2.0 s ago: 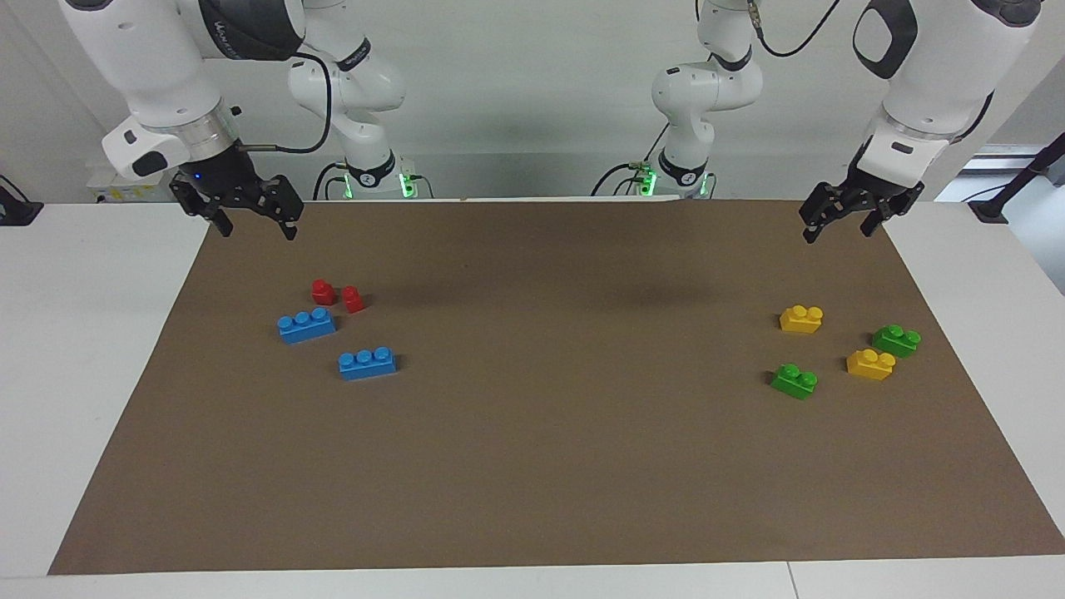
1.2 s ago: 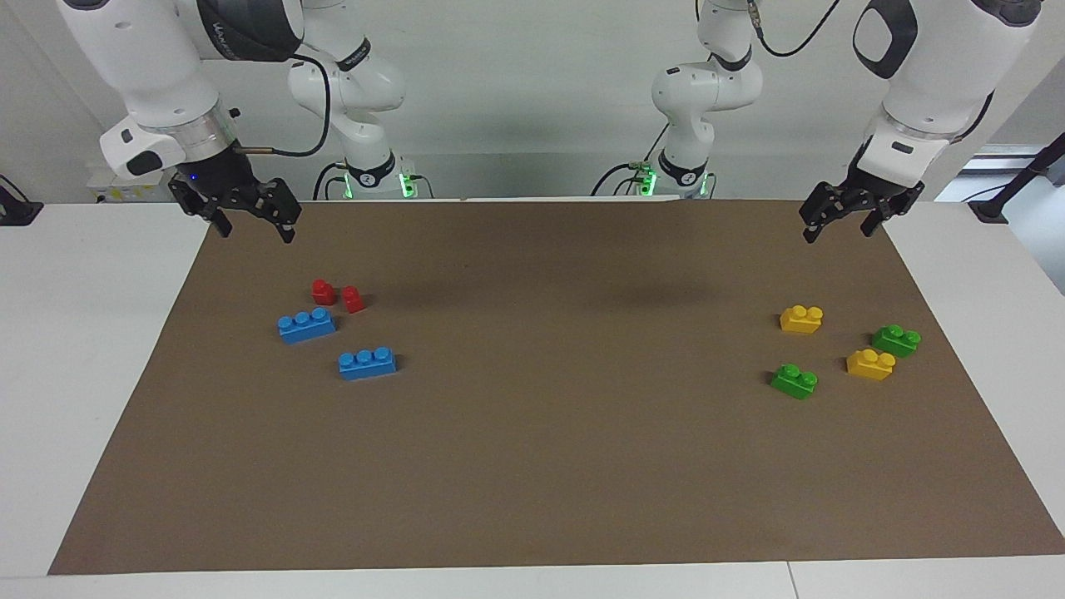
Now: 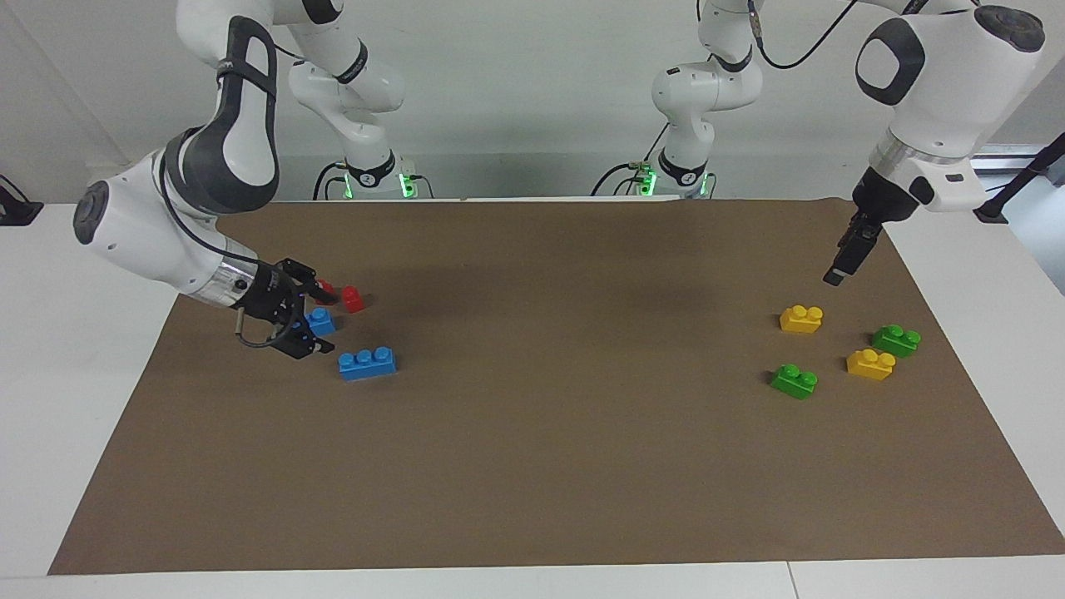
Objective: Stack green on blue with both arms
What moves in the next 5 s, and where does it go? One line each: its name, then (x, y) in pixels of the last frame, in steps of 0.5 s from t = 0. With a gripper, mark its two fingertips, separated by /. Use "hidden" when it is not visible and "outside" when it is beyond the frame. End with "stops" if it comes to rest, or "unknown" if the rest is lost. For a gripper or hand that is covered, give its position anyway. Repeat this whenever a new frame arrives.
long blue brick: (366, 363) (366, 363) (366, 363) (366, 363) (366, 363) (368, 359) (393, 352) (505, 325) (565, 323) (578, 326) (577, 328)
green brick: (794, 381) (794, 381) (794, 381) (794, 381) (794, 381) (794, 381) (792, 384) (800, 374) (794, 322) (730, 307) (652, 310)
robot's left gripper: (835, 281)/(847, 249) (842, 335)/(842, 297) (832, 378)/(831, 339) (817, 402)/(821, 362) (808, 408)/(812, 369) (803, 408)/(807, 370) (804, 401)/(806, 383) (814, 392)/(816, 378) (810, 337)/(809, 321) (747, 319)/(742, 303) (663, 328)/(659, 313)
robot's right gripper: (333, 303)/(332, 348) (344, 321)/(352, 361) (349, 337)/(357, 374) (350, 343)/(359, 378) (344, 350)/(348, 384) (343, 360)/(345, 373) (361, 352)/(363, 366) (478, 318)/(480, 334) (541, 315)/(543, 329) (556, 320)/(559, 333) (552, 325)/(555, 338)

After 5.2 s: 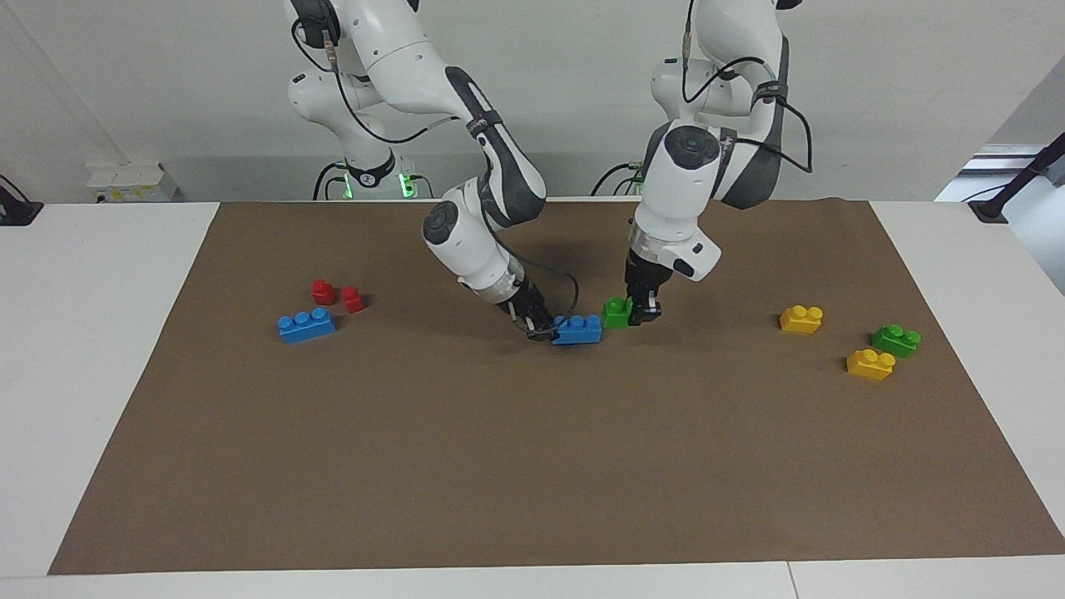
green brick: (619, 311) (591, 308) (586, 312) stops
robot's left gripper: (635, 325)/(632, 311) (605, 321)/(602, 308) (603, 323)/(600, 311) (596, 329)/(593, 317) (614, 340)/(610, 310) (702, 337)/(697, 300) (769, 339)/(782, 304) (801, 318)/(839, 295) (806, 280)/(857, 270) (805, 267)/(858, 258) (805, 267)/(858, 258)
robot's right gripper: (553, 326)/(556, 338) (554, 325)/(556, 338) (553, 325)/(556, 338) (553, 326)/(556, 338) (547, 321)/(552, 346) (477, 321)/(485, 358) (343, 286)/(368, 312) (285, 234)/(334, 240) (263, 225)/(319, 226) (255, 229)/(313, 230) (252, 228)/(310, 228)

